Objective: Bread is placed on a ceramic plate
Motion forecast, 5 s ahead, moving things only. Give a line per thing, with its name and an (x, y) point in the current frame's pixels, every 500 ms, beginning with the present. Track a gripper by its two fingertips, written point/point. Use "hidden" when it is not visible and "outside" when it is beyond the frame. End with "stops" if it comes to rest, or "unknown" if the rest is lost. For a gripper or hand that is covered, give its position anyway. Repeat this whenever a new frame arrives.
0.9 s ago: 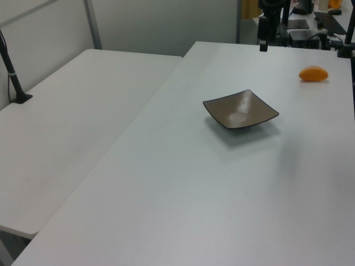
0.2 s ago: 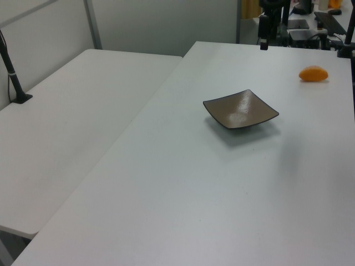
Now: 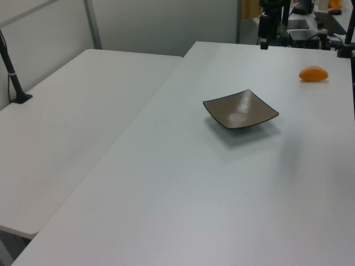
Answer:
orange bread roll: (313, 74) (313, 74) (313, 74) (313, 74) (313, 74) (313, 74) (314, 74) (315, 72) (306, 58) (283, 56) (261, 65)
gripper: (273, 39)/(264, 49) (280, 36)/(271, 47) (296, 26)/(288, 38) (313, 32)/(310, 43) (312, 54)/(312, 66) (312, 63)/(313, 75) (311, 72)/(312, 79) (313, 72)/(313, 76) (305, 59)/(305, 63) (281, 51)/(280, 54) (260, 65)/(257, 68)

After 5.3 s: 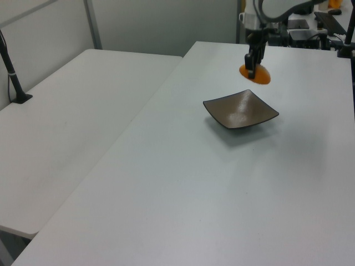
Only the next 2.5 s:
orange bread roll: (255, 74) (242, 105) (237, 111) stops
gripper: (256, 73)/(251, 78) (250, 83)/(239, 95) (247, 73)/(235, 84) (268, 50)/(255, 62) (278, 38)/(267, 49) (273, 45)/(262, 55)

